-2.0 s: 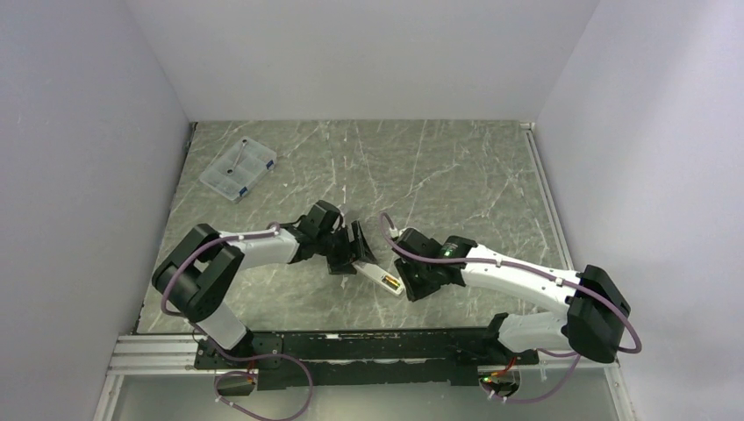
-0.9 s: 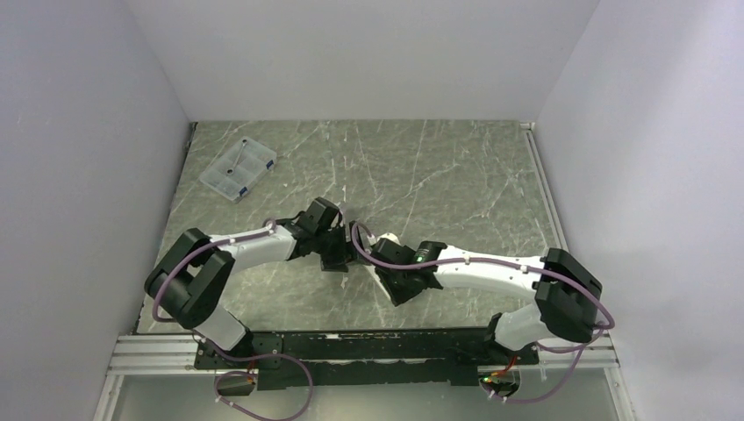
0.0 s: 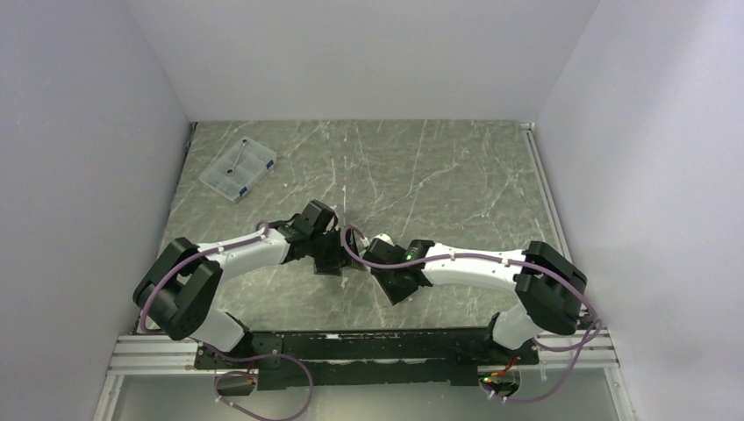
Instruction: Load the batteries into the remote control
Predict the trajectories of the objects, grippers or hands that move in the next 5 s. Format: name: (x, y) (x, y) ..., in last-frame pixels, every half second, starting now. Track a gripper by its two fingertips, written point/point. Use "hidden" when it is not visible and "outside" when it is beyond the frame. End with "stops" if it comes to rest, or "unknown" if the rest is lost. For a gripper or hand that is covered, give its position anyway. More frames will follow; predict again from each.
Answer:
white battery cover: hidden hidden hidden (389, 290) (389, 290) (389, 290) (389, 290) (392, 292) (403, 309) stops
robot's right gripper: (393, 299)/(400, 295) (394, 298)/(400, 294) (391, 299)/(402, 291) (389, 290)/(401, 283) (391, 282)/(391, 282) (389, 284)/(389, 284) (386, 284)/(386, 284) (380, 279)/(380, 279) (381, 277)/(381, 277) (383, 272)/(392, 268) (403, 295)/(417, 291)

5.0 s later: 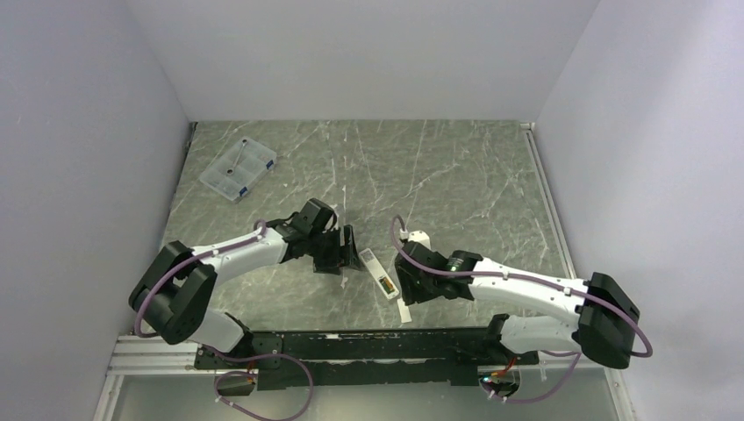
robot's right gripper: (404, 297)/(418, 293) (405, 314)/(419, 311) (399, 321)/(415, 317) (399, 319)/(413, 315) (402, 318)/(410, 316) (410, 315)/(417, 314) (411, 309)/(419, 307) (399, 309)/(417, 305) (401, 310)/(417, 307) stops

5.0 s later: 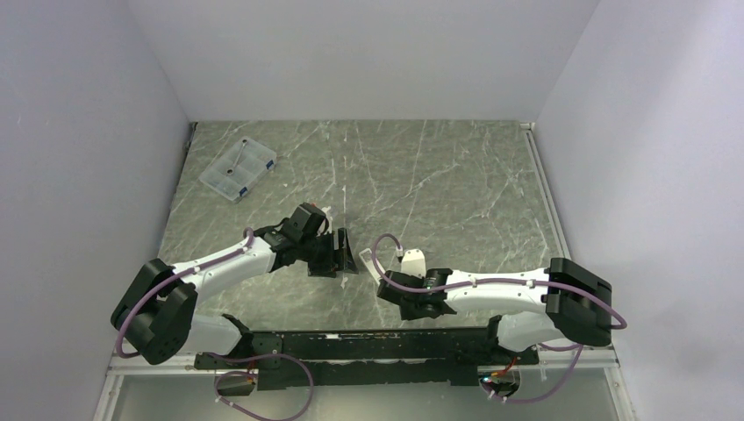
robot's right gripper: (406, 310)/(413, 309) (411, 307)/(418, 305) (400, 295)/(406, 292) (393, 292)/(399, 289) stops

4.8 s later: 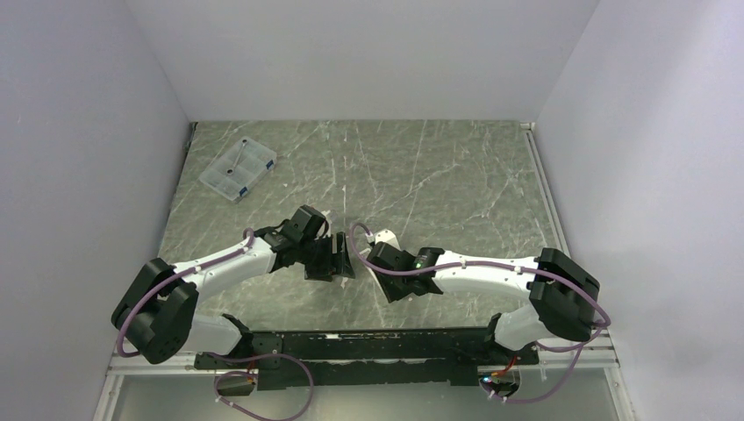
robot's left gripper: (332, 278)/(354, 275) (332, 278)/(354, 275) (332, 279)/(354, 275) (332, 279)/(354, 275) (332, 279)/(353, 276) (331, 279)/(353, 276) (331, 274)/(353, 271) (343, 249)/(358, 249) (353, 246)/(366, 247) (363, 248)/(372, 250) (363, 253)/(370, 255)
robot's right gripper: (388, 293)/(397, 288) (387, 292)/(397, 286) (391, 279)/(395, 277) (394, 280)/(395, 280) (391, 282)/(391, 282) (390, 283)/(390, 283) (390, 275)/(393, 274) (408, 290)/(408, 290) (408, 300)/(408, 300) stops

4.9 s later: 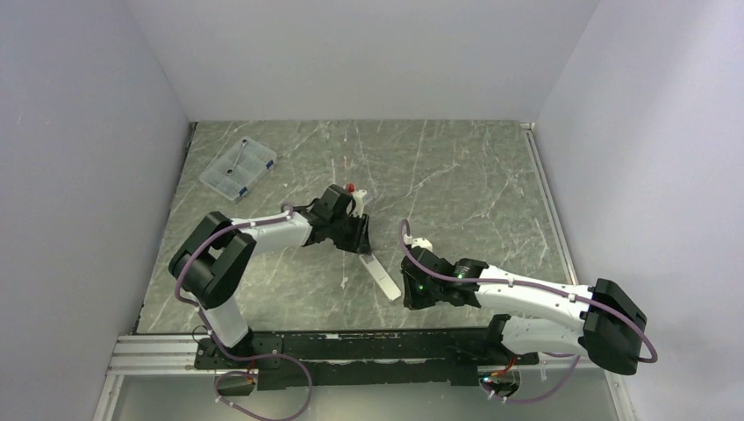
robot's left gripper: (364, 251)/(371, 252) (360, 262)/(366, 263) (360, 270)/(366, 272) (354, 274)/(365, 277) (348, 275)/(362, 279) (352, 274)/(364, 278) stops
robot's right gripper: (405, 303)/(408, 302) (404, 303)/(409, 302) (409, 293)/(418, 291) (410, 283)/(423, 281) (410, 283)/(423, 283) (410, 284)/(422, 285) (411, 283)/(420, 284) (413, 287)/(421, 289) (413, 288)/(419, 290) stops

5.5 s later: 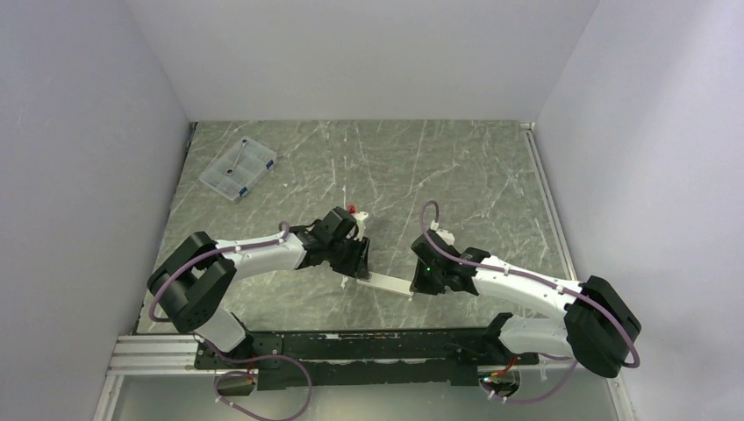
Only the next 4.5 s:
robot's left gripper: (358, 273)/(368, 276) (351, 272)/(365, 276) (342, 267)/(362, 272) (333, 250)/(361, 257) (314, 247)/(347, 251) (297, 257)/(330, 258) (294, 261)/(327, 263) (294, 264)/(327, 266) (299, 266)/(331, 268) (320, 267)/(349, 270)
robot's right gripper: (411, 288)/(414, 288) (411, 285)/(417, 286) (410, 276)/(426, 278) (406, 260)/(429, 259) (389, 275)/(410, 262) (376, 289)/(393, 270) (382, 291)/(397, 273) (386, 290)/(393, 281) (383, 286)/(391, 277) (384, 291)/(392, 284)

